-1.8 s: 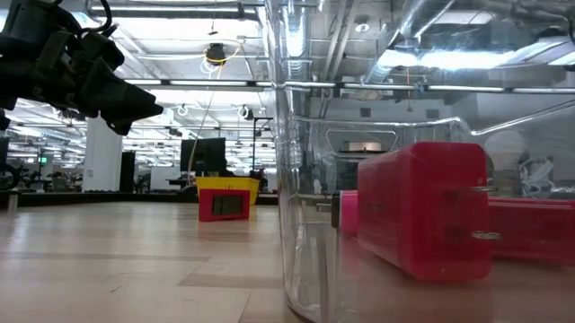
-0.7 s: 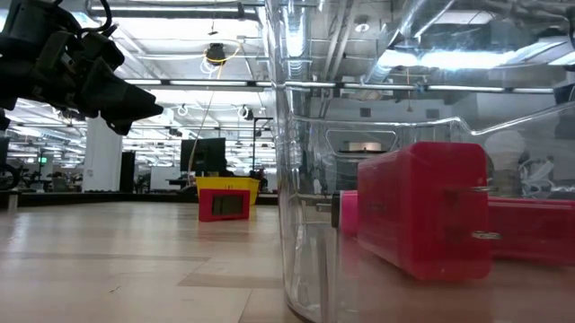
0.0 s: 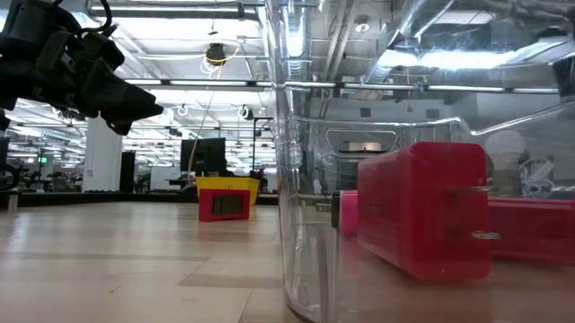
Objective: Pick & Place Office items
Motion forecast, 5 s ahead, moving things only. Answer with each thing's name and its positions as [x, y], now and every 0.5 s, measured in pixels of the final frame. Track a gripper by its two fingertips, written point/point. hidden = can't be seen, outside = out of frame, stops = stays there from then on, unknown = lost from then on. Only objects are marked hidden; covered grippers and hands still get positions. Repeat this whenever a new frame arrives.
robot's right gripper: outside outside outside outside [392, 67]/[380, 81] [412, 136]/[397, 139] [436, 178]/[419, 175] [437, 179]/[417, 175] [438, 179]/[417, 175] [436, 165]/[416, 161] outside

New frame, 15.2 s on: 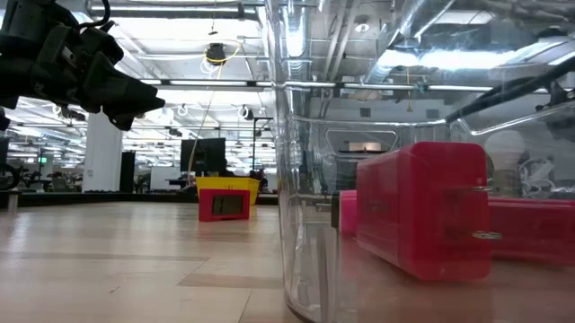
black rectangular device: hidden hidden hidden hidden [505, 43] [462, 67] [418, 77] [415, 99] [364, 94] [304, 84] [282, 82]
robot's right gripper: outside outside outside outside [569, 6]/outside [511, 66]/[513, 87] [448, 82]/[453, 99] [463, 127]/[465, 138] [391, 82]/[397, 94] [308, 93]/[316, 101] [278, 83]/[286, 95]

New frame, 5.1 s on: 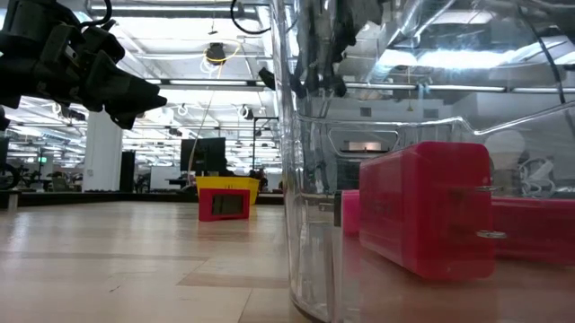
black rectangular device: [280, 82] [279, 73] [266, 45] [262, 41] [254, 34] [246, 22] [243, 18] [240, 16] stops
robot's left gripper: [166, 103]/[160, 94] [166, 103]/[160, 94] [171, 72]/[165, 60] [177, 79]/[169, 63] [226, 53]/[207, 15] [236, 42]/outside [244, 42]/[225, 8] [247, 30]/outside [246, 20]/outside [245, 19]/outside [242, 15]/outside
robot's right gripper: [281, 85]/[289, 97] [287, 76]/[293, 90] [281, 48]/[286, 66] [269, 38]/[275, 57] [264, 39]/[269, 56] [264, 37]/[269, 52] [252, 24]/[257, 41] stops

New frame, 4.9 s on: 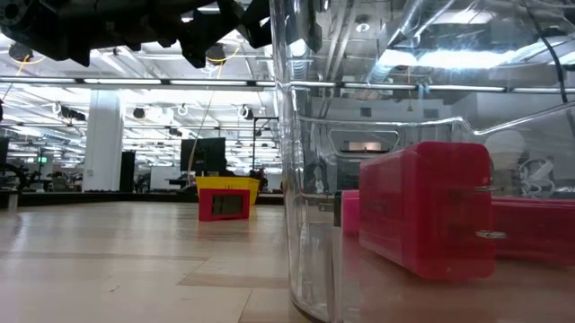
black rectangular device: [236, 15] [236, 14] [237, 16] [236, 49] [219, 75] [204, 92] [222, 131] [224, 167] hidden hidden hidden
robot's left gripper: [243, 16]/outside [241, 12]/outside [241, 11]/outside [243, 24]/[237, 8] [217, 82]/[222, 76] [195, 73]/[204, 67] [223, 132]/[233, 130] [222, 158]/[232, 155] [231, 172]/[240, 170] [226, 174]/[235, 173] [225, 176]/[236, 176]
robot's right gripper: [249, 27]/[254, 43] [249, 26]/[254, 43] [241, 12]/[248, 38] [243, 13]/[255, 49] [282, 29]/[293, 55] [351, 9]/[359, 35] outside/[373, 20] outside/[373, 15] outside/[373, 17] stops

